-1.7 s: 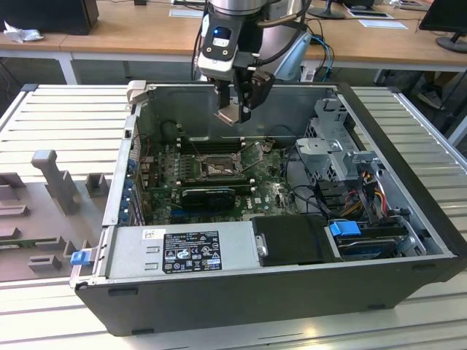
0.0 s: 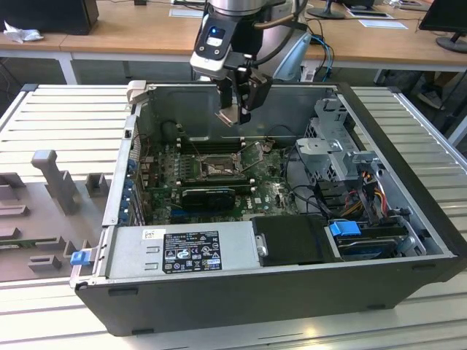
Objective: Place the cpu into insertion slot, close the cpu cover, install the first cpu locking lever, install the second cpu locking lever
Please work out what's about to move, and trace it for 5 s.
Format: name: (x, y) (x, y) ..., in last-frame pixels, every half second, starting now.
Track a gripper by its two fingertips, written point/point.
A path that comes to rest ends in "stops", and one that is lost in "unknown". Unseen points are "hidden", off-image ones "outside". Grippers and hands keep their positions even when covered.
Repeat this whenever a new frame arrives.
silver square CPU chip: (233, 114) (234, 115) (234, 115) (235, 116) (235, 118) (235, 120) (235, 122) (235, 124) (235, 125) (235, 127) (235, 129)
gripper: (242, 123)/(227, 110) (242, 123)/(228, 110) (242, 124)/(229, 110) (241, 125)/(231, 111) (240, 126)/(232, 111) (240, 129)/(232, 114) (240, 133)/(232, 118) stops

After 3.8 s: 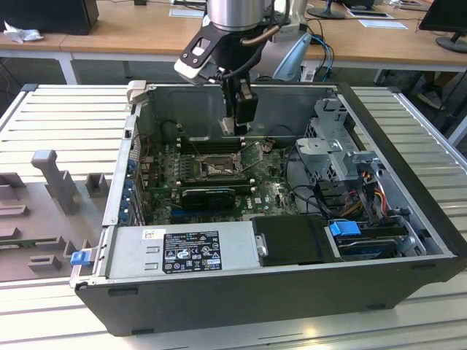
silver square CPU chip: (235, 125) (235, 127) (235, 129) (235, 131) (235, 133) (235, 135) (234, 138) (234, 141) (233, 144) (233, 149) (233, 152)
gripper: (239, 135)/(233, 119) (239, 135)/(233, 120) (238, 136)/(233, 121) (238, 138)/(234, 122) (237, 142)/(234, 127) (237, 145)/(234, 130) (236, 149)/(234, 134) (236, 152)/(233, 136) (235, 155)/(234, 140) (235, 160)/(233, 144) (234, 163)/(233, 147)

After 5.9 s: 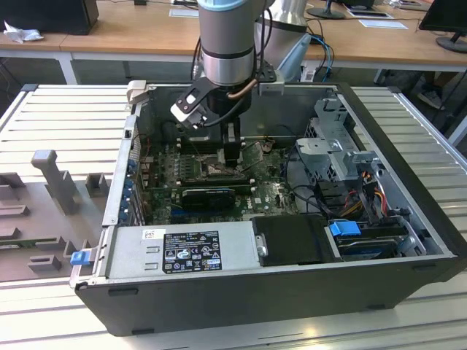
silver square CPU chip: (230, 156) (226, 158) (223, 160) (220, 161) stops
gripper: (231, 166)/(230, 151) (225, 169)/(224, 153) (224, 170)/(223, 154) (221, 171)/(220, 156) (221, 171)/(219, 157) stops

